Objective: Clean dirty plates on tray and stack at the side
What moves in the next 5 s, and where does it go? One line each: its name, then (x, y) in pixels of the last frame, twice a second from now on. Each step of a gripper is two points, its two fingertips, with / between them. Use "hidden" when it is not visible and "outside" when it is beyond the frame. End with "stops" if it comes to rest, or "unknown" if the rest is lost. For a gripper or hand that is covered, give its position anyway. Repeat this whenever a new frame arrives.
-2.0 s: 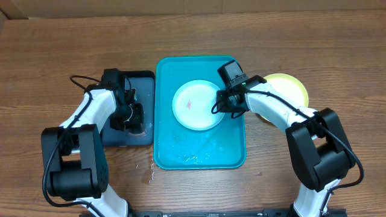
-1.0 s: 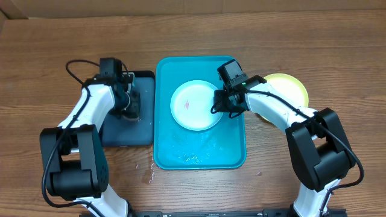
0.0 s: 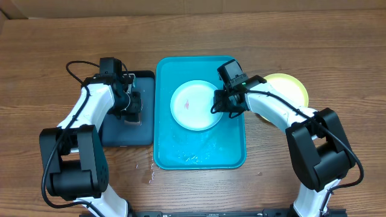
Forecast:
green and pink sponge: (133, 118) (133, 118) (133, 118) (131, 114) (127, 104) (123, 97) (123, 97) (123, 97) (142, 93) (166, 88) (180, 89)
robot's left gripper: (130, 109)/(136, 109) (130, 110)/(135, 110) (130, 110)/(134, 110) (133, 112)/(133, 112) (124, 89)/(125, 89) (123, 90)/(123, 90) (123, 91)/(123, 91) (123, 91)/(123, 91) (122, 89)/(122, 89) (158, 77)/(158, 77) (183, 92)/(183, 92)
robot's right gripper: (216, 106)/(225, 106) (216, 106)/(225, 106) (216, 106)/(225, 106) (217, 106)/(225, 106) (220, 105)/(220, 105) (220, 105)/(220, 105) (219, 106)/(222, 106) (220, 106)/(220, 106) (218, 106)/(219, 106) stops

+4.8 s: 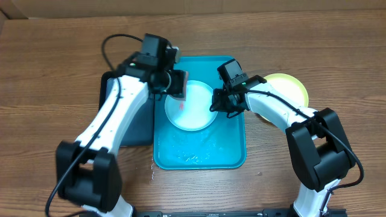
green and pink sponge: (180, 86) (181, 95) (180, 95) (179, 97) (179, 98) (178, 100) (179, 103) (186, 103) (184, 93) (179, 105) (187, 99)
robot's left gripper: (180, 86)/(180, 86) (180, 92)/(180, 92) (180, 92)/(180, 92) (179, 94)/(179, 94) (179, 94)/(179, 94) (178, 95)/(178, 95) (178, 104)/(178, 104) (195, 107)/(195, 107) (184, 93)/(184, 93) (179, 102)/(179, 102) (189, 99)/(189, 99)

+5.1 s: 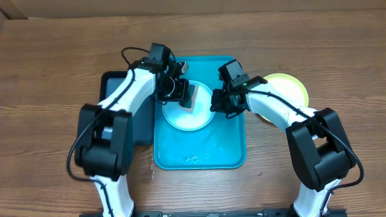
green and pink sponge: (189, 98) (179, 98) (185, 104) (183, 105) (178, 110) (181, 109) (174, 112) (173, 113) (199, 93) (151, 105) (132, 114)
robot's left gripper: (188, 96)/(188, 96) (179, 96)/(179, 96) (189, 104)/(189, 104) (191, 98)/(191, 98) (174, 109)/(174, 109) (191, 108)/(191, 108) (173, 108)/(173, 108) (173, 109)/(173, 109) (198, 92)/(198, 92) (140, 98)/(140, 98) (131, 121)/(131, 121)

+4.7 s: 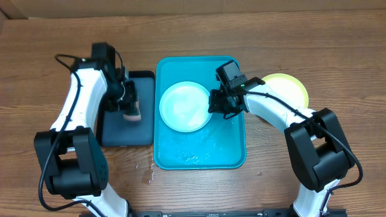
light blue plate: (186, 107) (186, 107) (186, 107) (186, 107) (186, 107) (188, 102) (175, 88) (153, 79) (136, 74) (131, 62) (112, 48)
green and pink sponge: (132, 110) (131, 117) (131, 121) stops
robot's left gripper: (132, 106)/(132, 106) (124, 125)/(137, 122) (109, 93)/(130, 86) (59, 100)/(87, 78) (56, 104)/(83, 81) stops
robot's right gripper: (212, 108)/(213, 108) (212, 108)/(213, 108) (209, 107)/(215, 108) (211, 107)/(214, 107) (212, 107)/(212, 107) (214, 106)/(214, 106) (206, 89)/(206, 89) (175, 86)/(175, 86) (169, 77)/(169, 77) (161, 64)/(161, 64) (147, 45)/(147, 45)

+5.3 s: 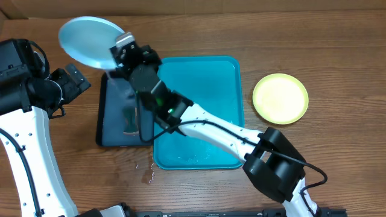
light blue plate: (93, 43) (80, 32) (81, 31) (83, 31) (84, 31) (84, 31) (84, 31) (99, 34) (129, 42) (170, 55) (192, 70)
robot's right gripper: (128, 35)/(128, 35) (114, 30)/(114, 30) (112, 30)/(112, 30) (114, 30)/(114, 30) (115, 30)/(115, 30) (115, 30)/(115, 30) (115, 30)/(115, 30) (116, 34)/(116, 33) (169, 43)/(169, 42) (201, 59)/(201, 59) (239, 75)/(239, 75)

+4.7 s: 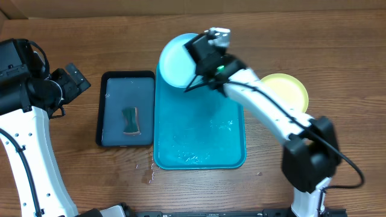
light blue plate: (186, 60) (196, 77) (207, 94) (208, 98) (208, 99) (227, 91) (263, 85) (281, 94) (280, 99) (277, 97) (268, 90)
yellow plate: (280, 99) (280, 99) (280, 99) (280, 99) (280, 99) (280, 99) (280, 99) (280, 99) (280, 99) (277, 97) (268, 92)
robot's right gripper: (217, 61)/(217, 61) (239, 86)/(240, 86) (231, 103)/(240, 105) (235, 105)/(238, 106) (233, 107)/(233, 107) (250, 92)/(250, 92) (306, 99)/(306, 99) (306, 113)/(306, 113) (299, 110)/(312, 121) (293, 111)/(302, 117) (276, 106)/(286, 111)

